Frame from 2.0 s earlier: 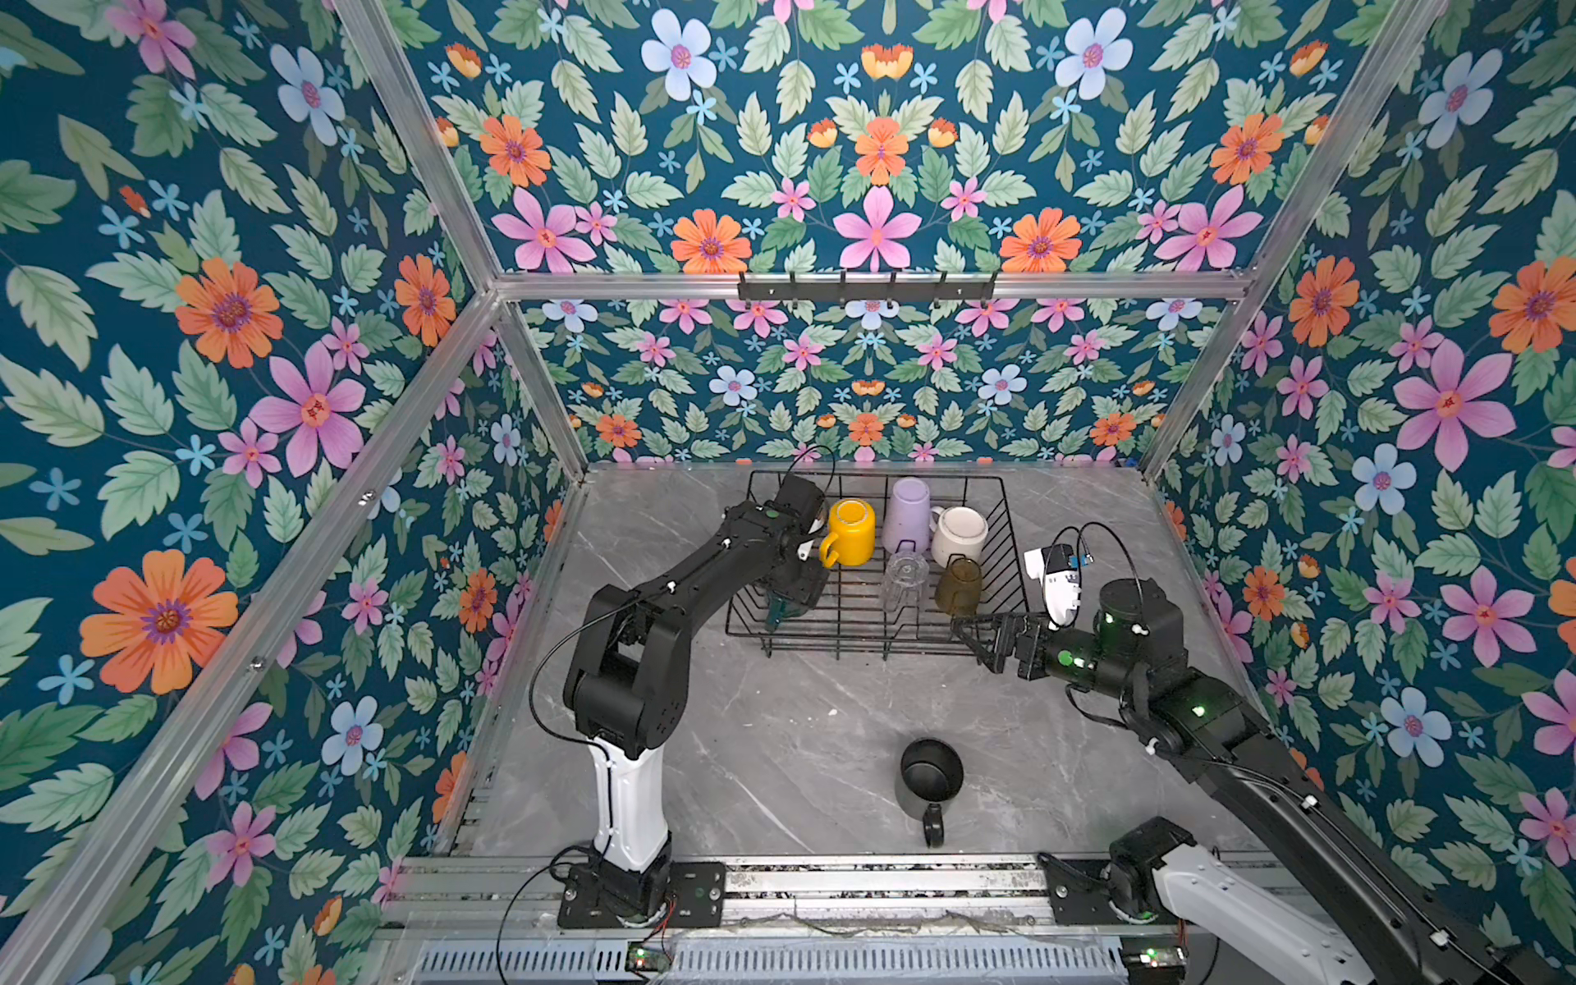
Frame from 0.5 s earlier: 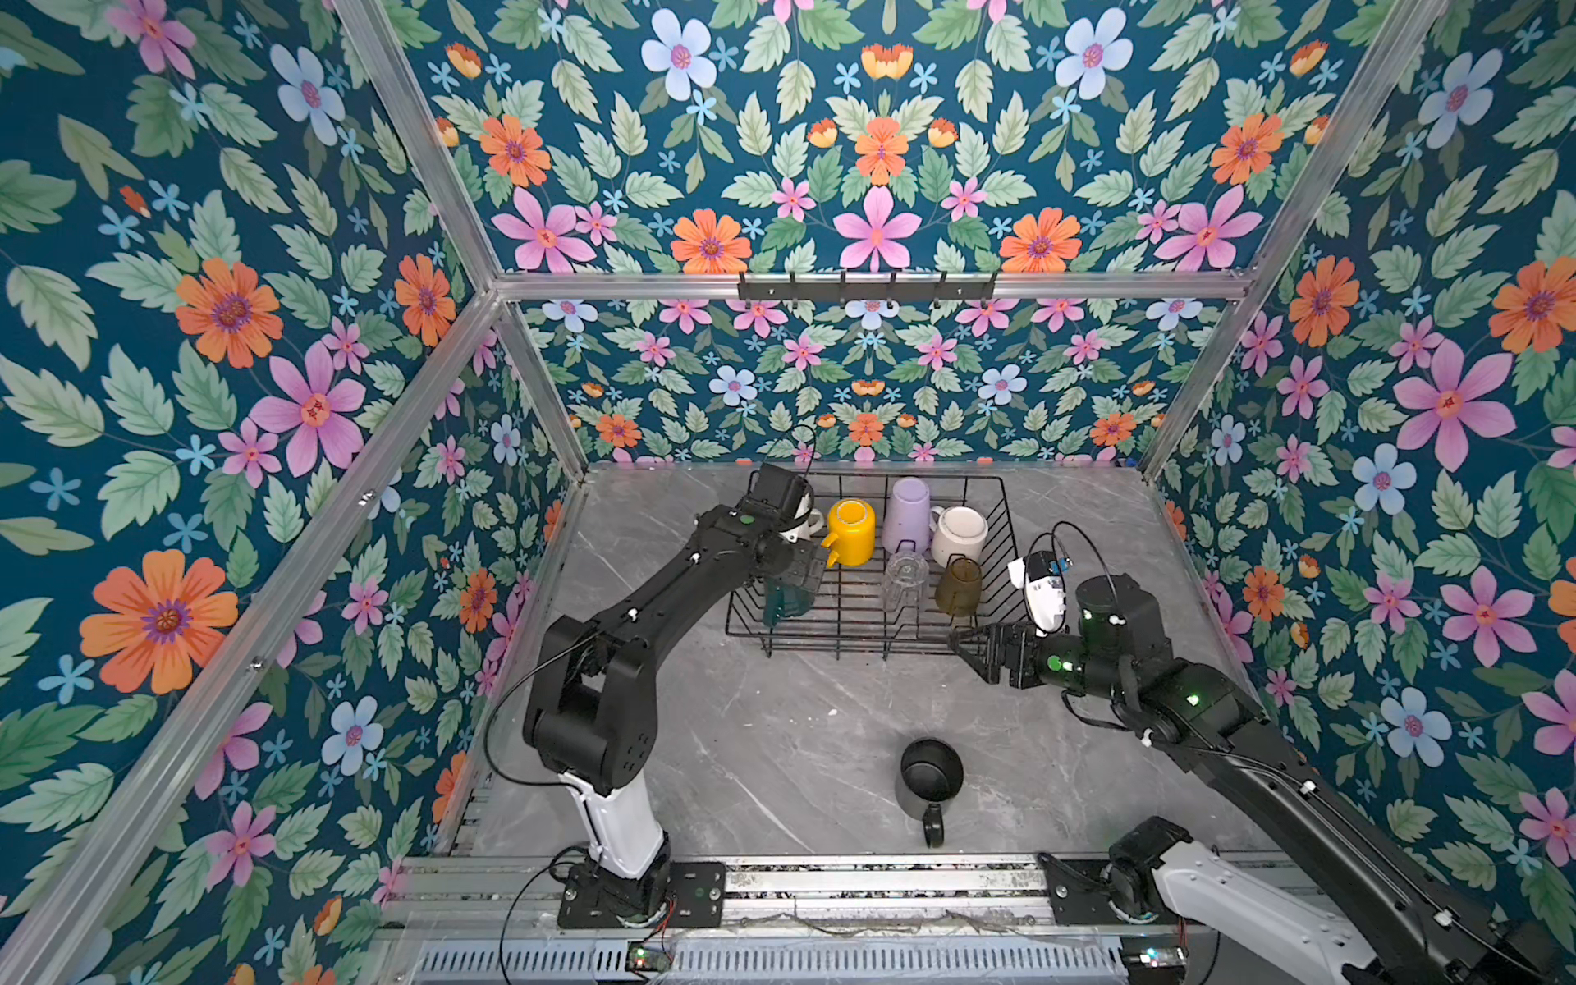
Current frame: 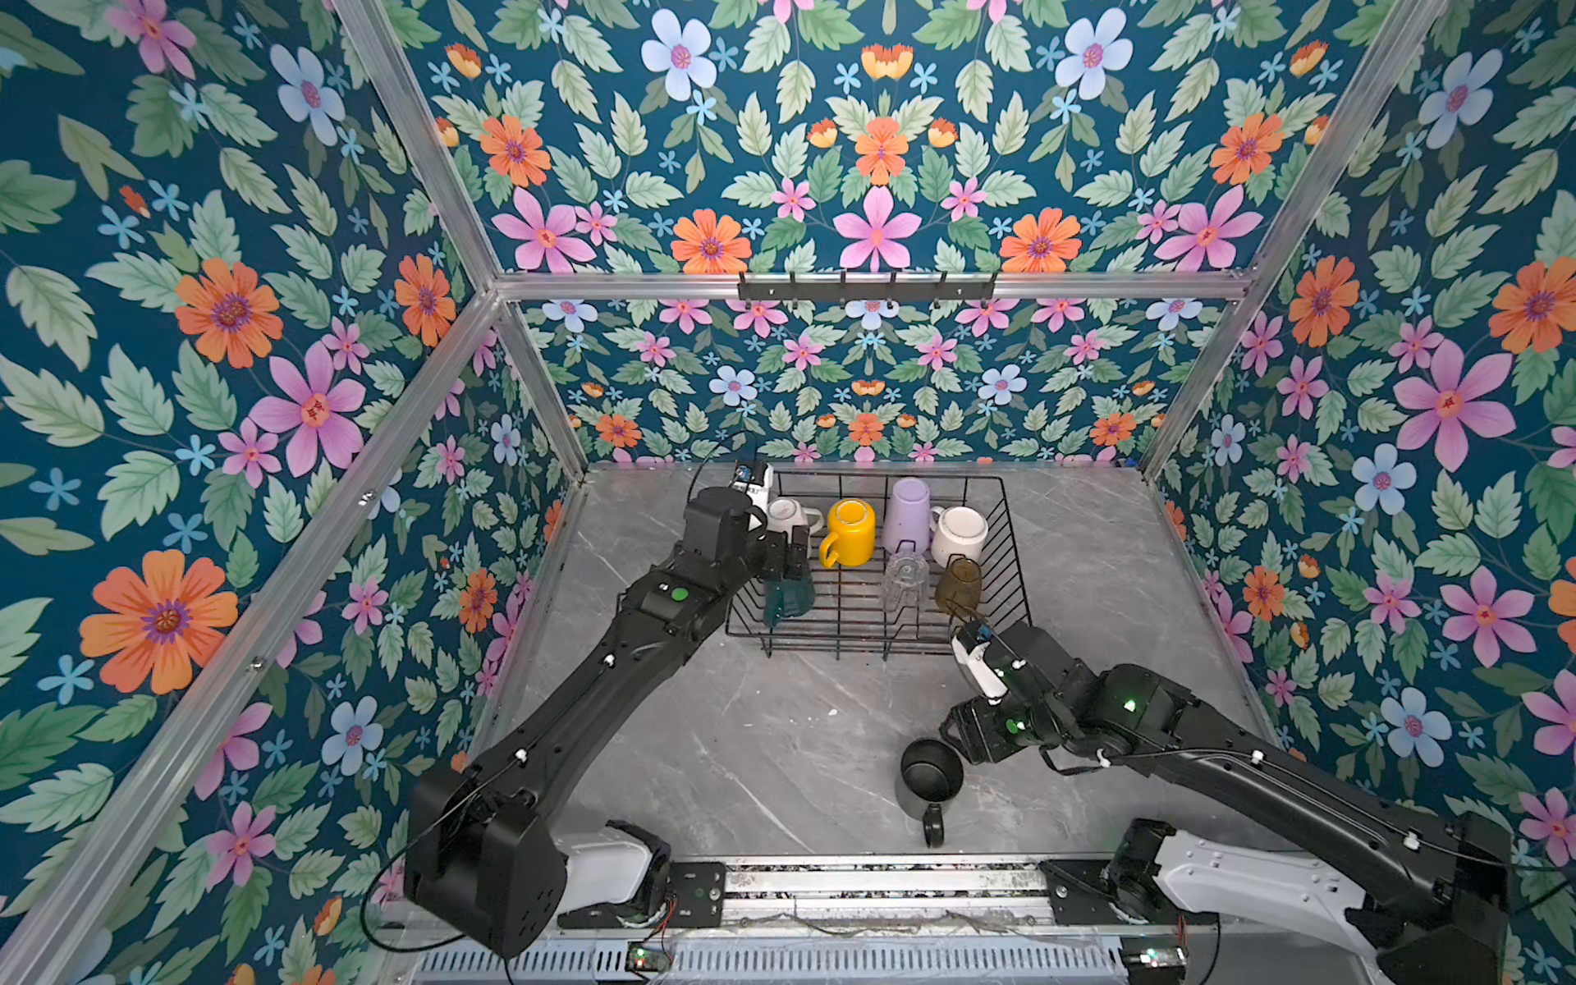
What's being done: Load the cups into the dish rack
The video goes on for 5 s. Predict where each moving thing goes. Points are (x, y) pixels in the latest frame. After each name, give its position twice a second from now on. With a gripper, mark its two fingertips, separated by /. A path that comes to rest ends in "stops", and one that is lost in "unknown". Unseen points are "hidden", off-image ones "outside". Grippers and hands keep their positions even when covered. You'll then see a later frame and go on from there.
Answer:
black mug: (931, 778) (931, 778) (931, 778) (925, 771) (916, 760) (912, 729) (921, 658) (924, 610) (912, 604) (893, 608) (873, 610)
robot's left gripper: (744, 518)/(807, 531) (721, 506)/(789, 517) (713, 504)/(783, 514) (707, 505)/(777, 514) (703, 507)/(773, 516) (713, 515)/(781, 530) (776, 538)/(827, 589) (828, 567)/(855, 635) (834, 574)/(856, 645) stops
robot's right gripper: (941, 734)/(979, 717) (938, 749)/(968, 731) (925, 754)/(947, 736) (922, 751)/(935, 741) (927, 741)/(930, 738) (934, 717)/(937, 716) (950, 656)/(952, 657) (939, 613)/(939, 614) (927, 609)/(927, 610) (910, 606)/(910, 607) (889, 611)/(889, 612)

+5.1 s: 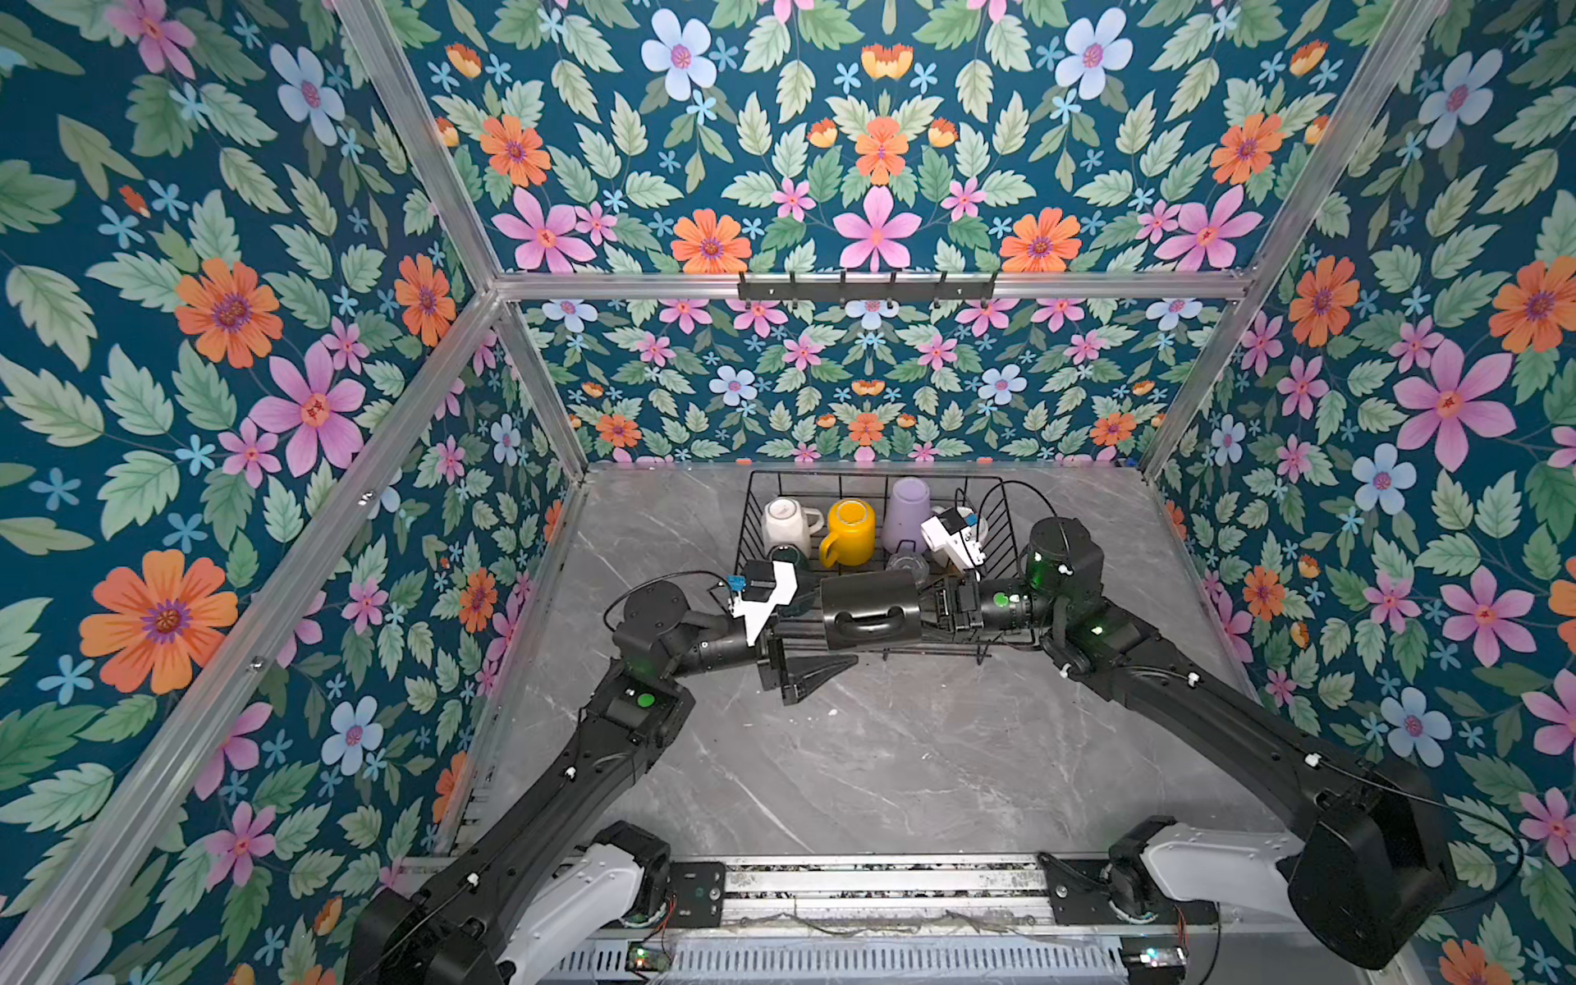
black mug: (869, 611) (845, 616) (837, 618) (834, 618) (831, 619) (830, 621) (828, 619) (827, 617) (828, 604) (836, 549) (854, 550)
robot's left gripper: (839, 582)/(857, 656) (840, 584)/(856, 658) (841, 587)/(855, 658) (842, 589)/(855, 651) (838, 588)/(853, 654) (836, 587)/(852, 652) (843, 585)/(855, 650) (843, 585)/(855, 650) (835, 571)/(855, 630) (829, 531)/(863, 565) (837, 542)/(881, 562)
robot's right gripper: (885, 611)/(885, 613) (858, 614)/(858, 615) (845, 619)/(845, 620) (844, 618)/(844, 619) (842, 618)/(842, 619) (842, 620)/(842, 621) (842, 619)/(842, 620) (843, 619)/(843, 620) (892, 596)/(899, 607) (964, 604)/(1003, 609) (974, 608)/(1018, 611)

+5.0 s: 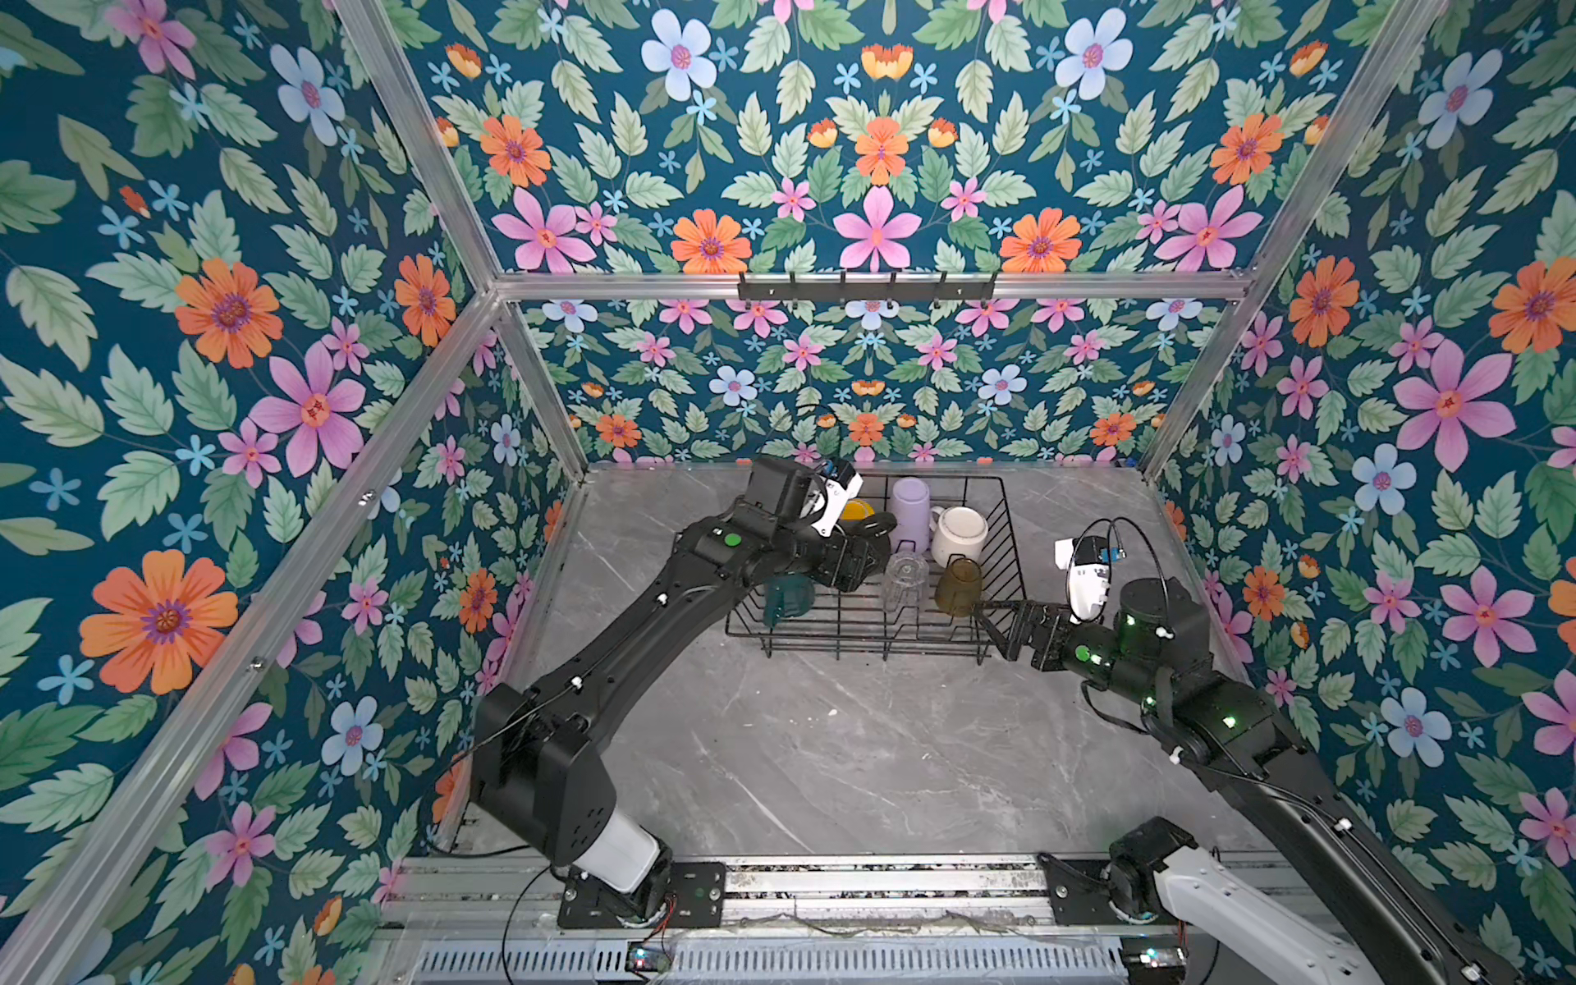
black mug: (855, 549) (853, 561) (851, 574) (849, 584) stops
robot's left gripper: (836, 540)/(880, 561) (833, 562)/(878, 582) (832, 577)/(875, 597) (826, 590)/(869, 609) (826, 591)/(868, 609) (825, 591)/(868, 609) (822, 592)/(866, 611) (823, 586)/(869, 606) (825, 578)/(873, 598) (800, 546)/(856, 564) (673, 571)/(742, 571)
robot's right gripper: (974, 607)/(1017, 610) (977, 617)/(1021, 620) (977, 621)/(1021, 624) (978, 622)/(1022, 625) (979, 623)/(1023, 625) (979, 623)/(1023, 626) (979, 623)/(1023, 626) (978, 624)/(1022, 626) (977, 622)/(1021, 625) (983, 615)/(1033, 616) (1031, 618)/(1092, 629)

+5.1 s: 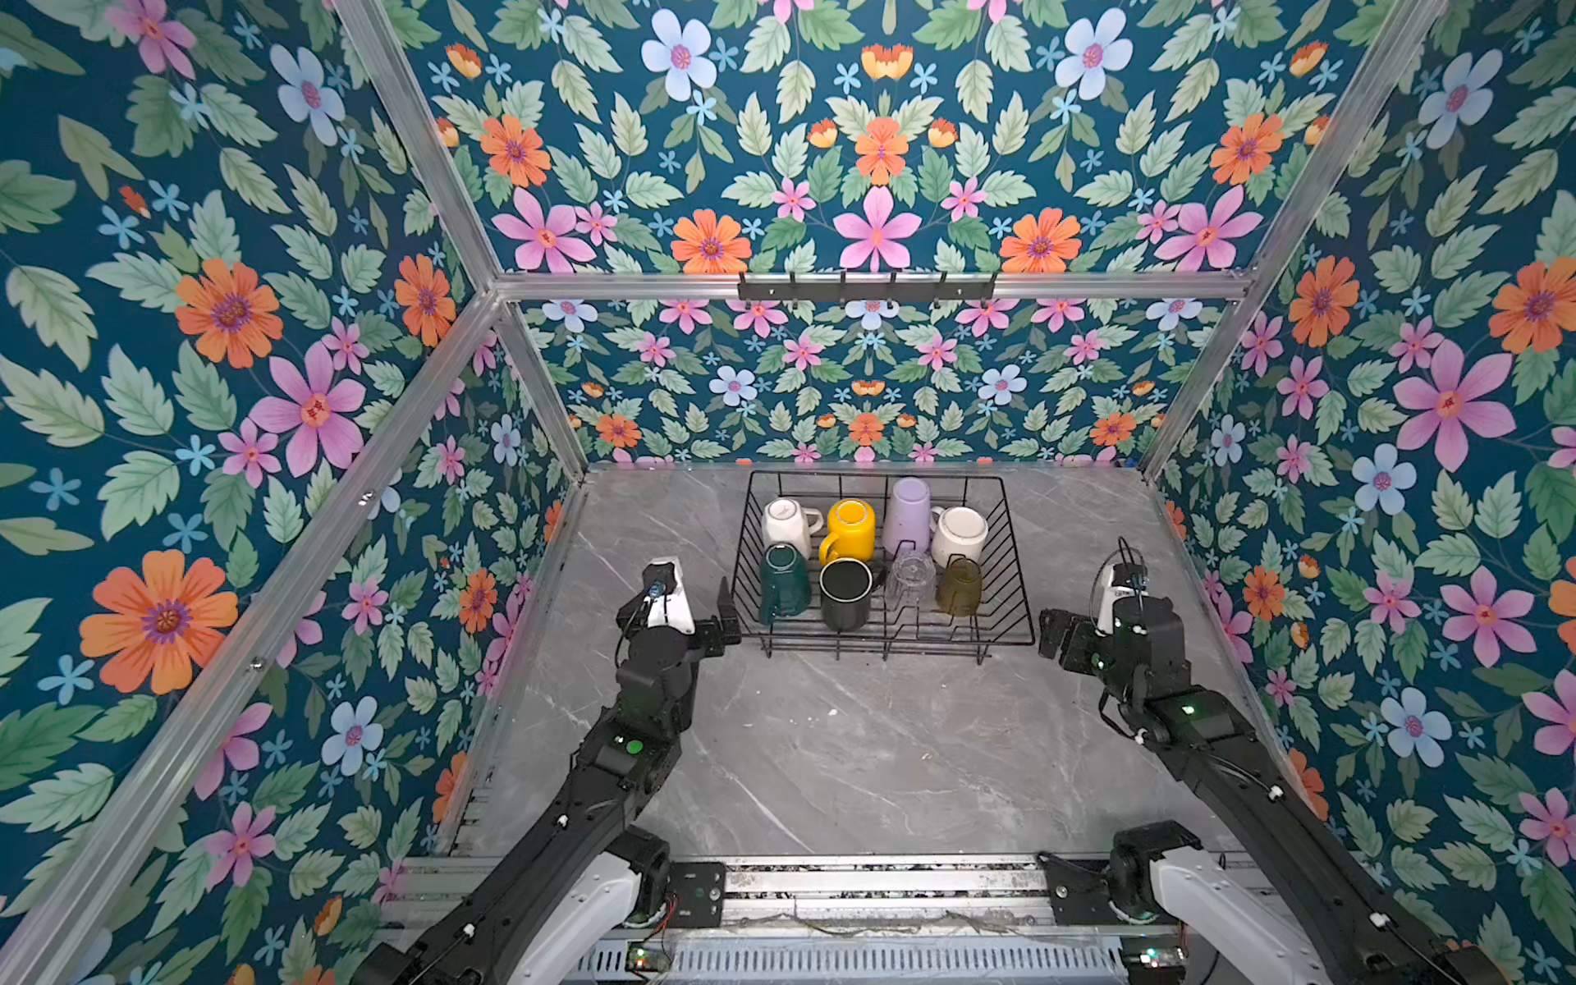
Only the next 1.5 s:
robot's left gripper: (654, 586)/(723, 581) (587, 648)/(652, 623) (600, 632)/(663, 613) (607, 605)/(670, 589)

